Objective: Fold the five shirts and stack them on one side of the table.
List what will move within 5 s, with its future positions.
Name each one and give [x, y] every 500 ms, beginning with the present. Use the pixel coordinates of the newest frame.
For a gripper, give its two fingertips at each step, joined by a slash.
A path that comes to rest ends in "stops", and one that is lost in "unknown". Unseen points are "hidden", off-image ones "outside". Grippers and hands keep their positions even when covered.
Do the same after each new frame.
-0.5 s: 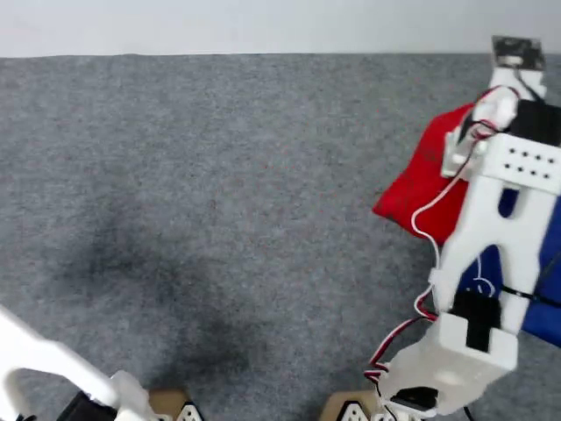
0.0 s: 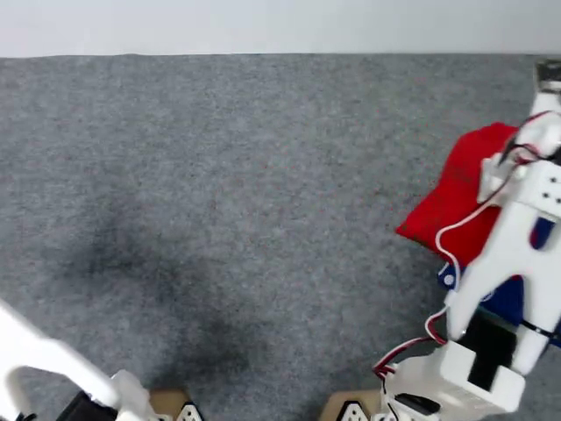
folded red shirt: [485, 201] [495, 215] [505, 229] [515, 243] [522, 245] [522, 246] [525, 249] stops
left gripper: outside outside outside outside outside outside outside outside outside [58, 268]/[70, 266] [100, 273]/[111, 273]
right gripper: [517, 182]/[528, 186] outside outside outside outside outside outside outside [524, 193]/[546, 202] [495, 189]/[513, 195] [470, 232]/[484, 238]

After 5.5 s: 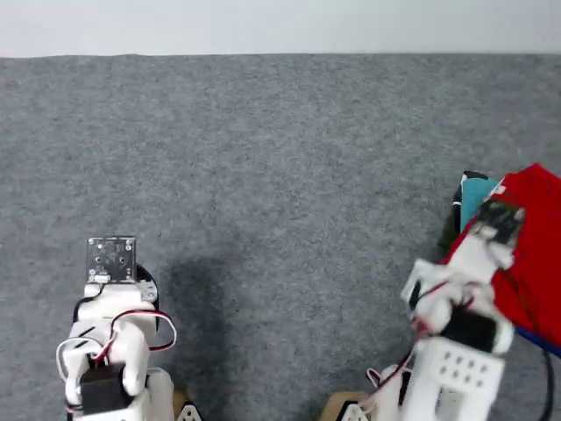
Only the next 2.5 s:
left gripper: [128, 288]/[139, 288] [140, 296]/[151, 297] [140, 301]/[151, 302] stops
right gripper: [431, 291]/[443, 296] [402, 312]/[413, 315] [396, 318]/[407, 321] [410, 320]/[420, 324] stops

